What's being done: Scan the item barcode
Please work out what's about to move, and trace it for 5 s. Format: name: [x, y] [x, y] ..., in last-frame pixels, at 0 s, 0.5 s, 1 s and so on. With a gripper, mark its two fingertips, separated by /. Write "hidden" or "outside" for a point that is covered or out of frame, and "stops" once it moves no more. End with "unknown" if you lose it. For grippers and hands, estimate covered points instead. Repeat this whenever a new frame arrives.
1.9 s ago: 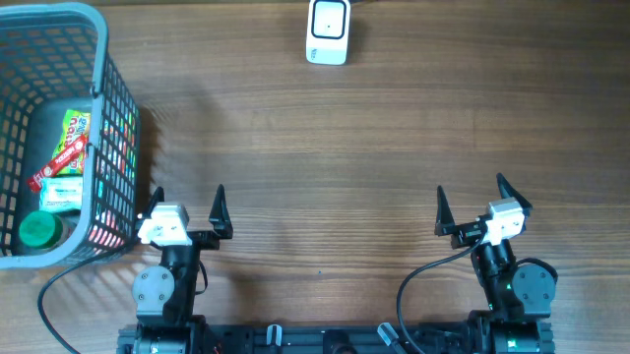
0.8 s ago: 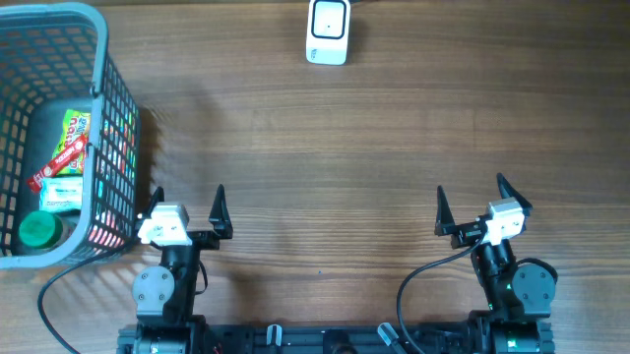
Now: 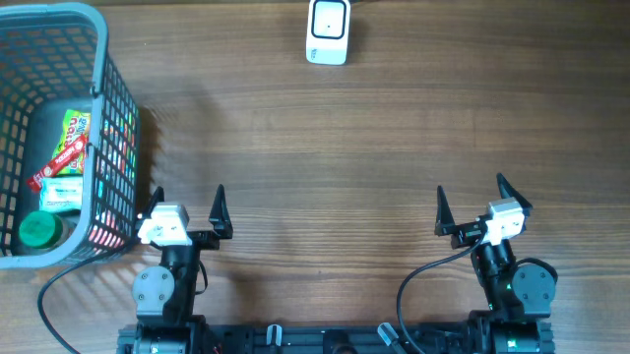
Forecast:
robot's left gripper: [165, 187]/[217, 187] [176, 184]/[227, 187] [186, 175]/[238, 188] [178, 133]/[234, 140] [166, 111]/[222, 112] [79, 103]/[137, 77] [18, 108]/[72, 68] outside/[14, 119] [18, 226]/[32, 172] [22, 249]/[32, 197] [34, 251]/[44, 201]

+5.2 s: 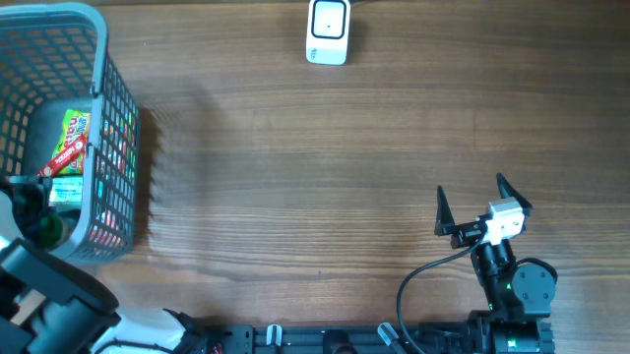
green-lidded jar: [46, 229] [49, 228] [49, 228] [13, 150] [147, 70] [238, 127] [272, 160] [277, 163] stops
robot's left gripper: [38, 249]/[47, 200] [53, 250]/[61, 213] [57, 247]/[63, 219] outside [137, 66]/[151, 37] [228, 141]/[251, 121] [265, 177]/[276, 150] [271, 188]/[289, 147] [240, 129]/[288, 116] [71, 49]/[133, 13] [25, 190]/[35, 132]

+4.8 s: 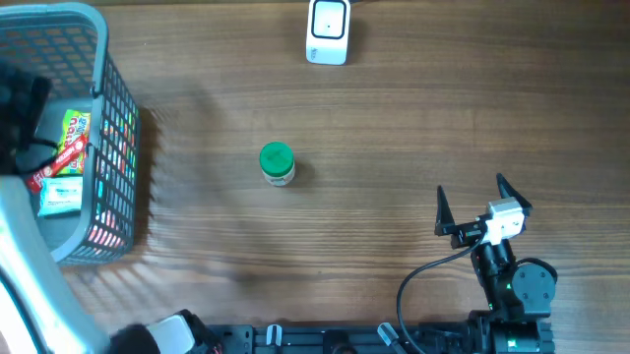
teal wipes packet: [67, 195] [67, 195] hidden hidden [35, 69] [243, 100] [342, 147] [339, 165] stops
robot's left gripper: [5, 153]/[27, 91] [48, 209]/[56, 157] [78, 217]/[86, 178] [83, 195]/[83, 195] [14, 103]/[14, 103] [300, 91]/[300, 91] [347, 166]/[350, 166] [313, 84]/[370, 82] [39, 130]/[65, 69] [44, 182]/[36, 131] [55, 179]/[49, 135]

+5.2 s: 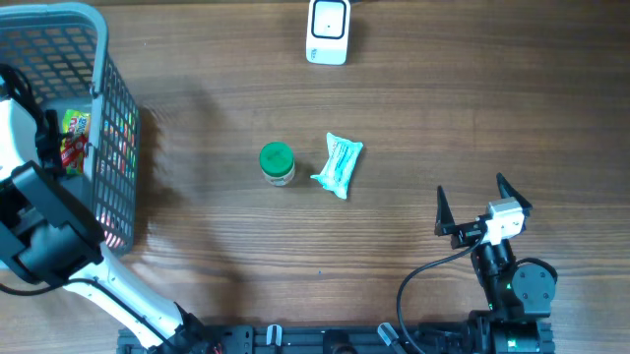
red Nescafe stick sachet: [59, 162] [61, 163] [23, 130] [84, 91] [276, 89] [378, 160] [377, 175] stops
Haribo candy bag: [93, 144] [93, 142] [93, 142] [93, 143] [93, 143] [93, 143] [93, 143] [93, 143] [93, 143] [91, 141] [77, 129]
robot's left gripper: [54, 179]/[49, 138] [59, 168]/[59, 168] [9, 137]/[9, 136] [21, 59]/[21, 59] [325, 76]/[326, 76] [380, 155]/[388, 155] [360, 88]/[412, 96] [155, 19]/outside [15, 146]/[23, 83] [79, 170]/[87, 124] [99, 172]/[108, 131]

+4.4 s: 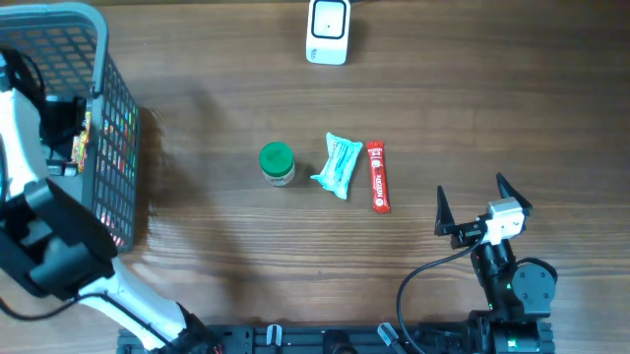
Haribo candy bag: [93, 143] [79, 131] [65, 119] [150, 93] [302, 58] [407, 101] [424, 131] stops
robot's left gripper: [75, 169]/[83, 122] [97, 172]/[106, 130] [93, 149]/[93, 149] [22, 71]/[22, 71] [293, 49]/[293, 49] [412, 112]/[412, 112] [413, 138]/[430, 135] [363, 74]/[409, 67] [67, 108]/[105, 50] [17, 199]/[27, 138] [93, 245]/[104, 197]

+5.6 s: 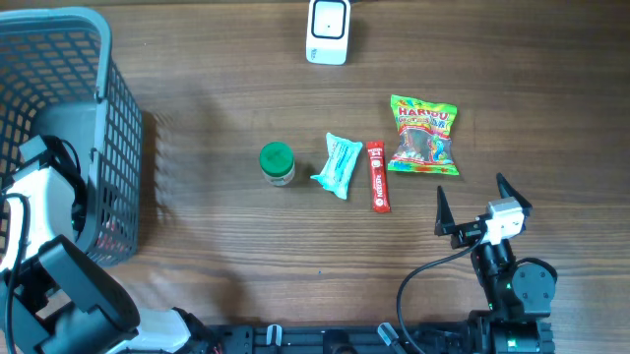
small red and white pack: [104, 233] [102, 234] [72, 206] [48, 161] [111, 101] [222, 108] [229, 128] [237, 148] [241, 160] stops
robot's left gripper: [93, 258]/[108, 212] [96, 253]/[117, 214] [105, 241]/[111, 232] outside/[3, 134] [126, 70]/[136, 60] [218, 99]/[228, 92] [232, 152]/[246, 142] [205, 134]/[245, 106] outside outside outside

